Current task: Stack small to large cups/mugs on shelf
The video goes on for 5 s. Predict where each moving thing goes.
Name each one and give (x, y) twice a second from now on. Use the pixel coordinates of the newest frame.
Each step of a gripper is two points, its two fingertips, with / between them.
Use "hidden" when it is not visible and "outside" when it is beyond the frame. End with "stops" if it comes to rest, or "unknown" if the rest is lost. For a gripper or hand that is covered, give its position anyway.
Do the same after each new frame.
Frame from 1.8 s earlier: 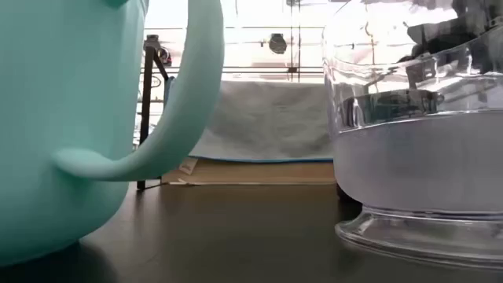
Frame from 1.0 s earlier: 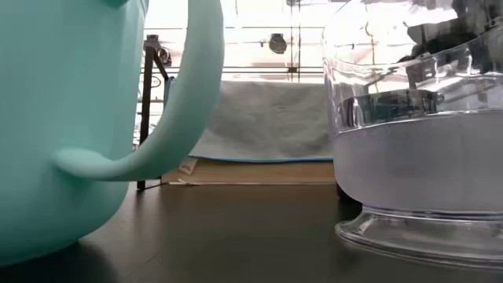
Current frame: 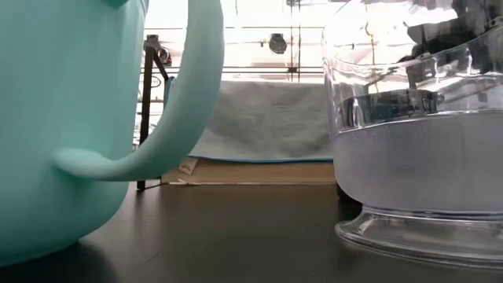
black robot gripper: (398, 62)/(410, 66) (398, 62)/(410, 66) (398, 62)/(410, 66) (398, 62)/(410, 66) (398, 62)/(410, 66) (398, 62)/(410, 66) (398, 62)/(410, 66) (399, 60)/(412, 63) (402, 52)/(417, 54) (405, 32)/(428, 31) outside

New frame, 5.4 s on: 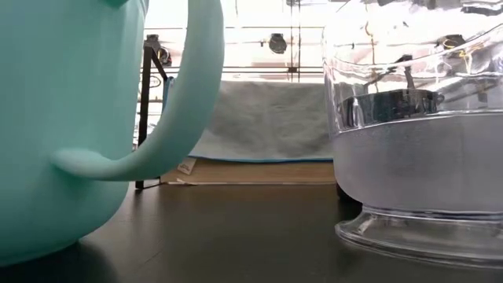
dark blue enamel mug: (387, 147) (387, 147) (387, 147) (387, 147) (388, 145) (394, 144) (405, 146) stops
black robot gripper: outside (374, 14)/(409, 17) (380, 37)/(418, 40) (386, 61)/(427, 63) (392, 87)/(437, 91) (385, 101)/(429, 105) (356, 86)/(391, 90) (378, 81)/(422, 76) (401, 76)/(453, 62) (427, 82)/(489, 72) (430, 103)/(487, 102)

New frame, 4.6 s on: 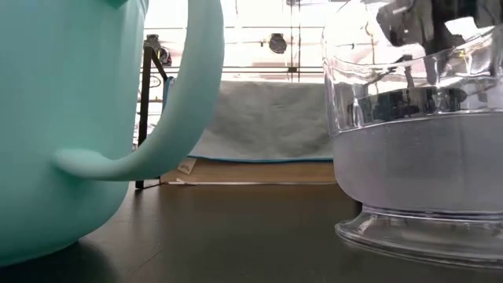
dark blue enamel mug: (405, 146) (405, 146) (405, 146) (395, 132) (368, 87) (339, 52) (299, 60) (258, 75) (228, 86) (218, 106) (217, 120)
black robot gripper: (432, 85)/(497, 77) (430, 107)/(484, 108) (440, 114)/(470, 114) (440, 106)/(452, 108) (403, 60)/(412, 64) (365, 26)/(373, 30) (324, 37)/(331, 41) (279, 54)/(285, 57) (247, 68)/(254, 71) (237, 89)/(243, 92) (235, 102)/(241, 106)

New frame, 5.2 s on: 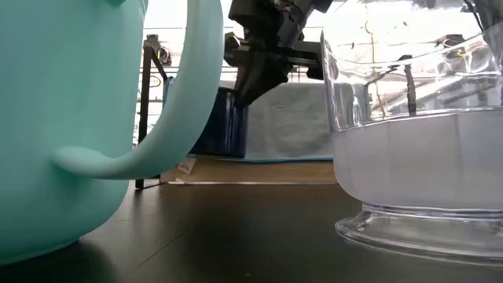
dark blue enamel mug: (216, 122) (216, 147) (215, 147) (217, 154) (216, 155) (215, 156) (212, 155) stops
black robot gripper: (234, 104)/(240, 108) (233, 127)/(239, 130) (232, 127)/(239, 131) (234, 134)/(240, 138) (231, 138)/(238, 142) (229, 142)/(235, 146) (226, 140)/(232, 144) (224, 140)/(230, 143) stops

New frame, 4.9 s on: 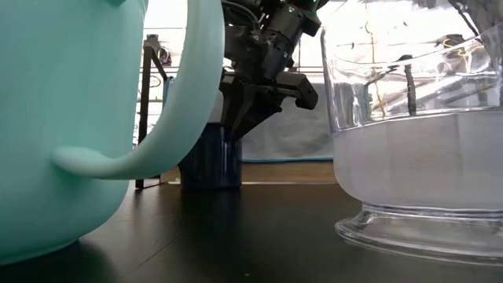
black robot gripper: (222, 139)/(229, 142) (218, 140)/(231, 145) (224, 106)/(239, 110) outside outside outside outside outside outside outside outside

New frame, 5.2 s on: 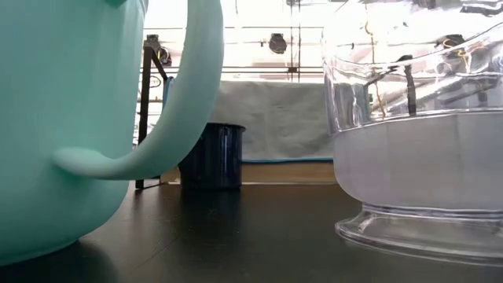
black robot gripper: outside outside outside (409, 22)/(426, 20) (417, 38)/(434, 36) (420, 52)/(438, 49) (424, 65)/(442, 62) (426, 70)/(443, 67) stops

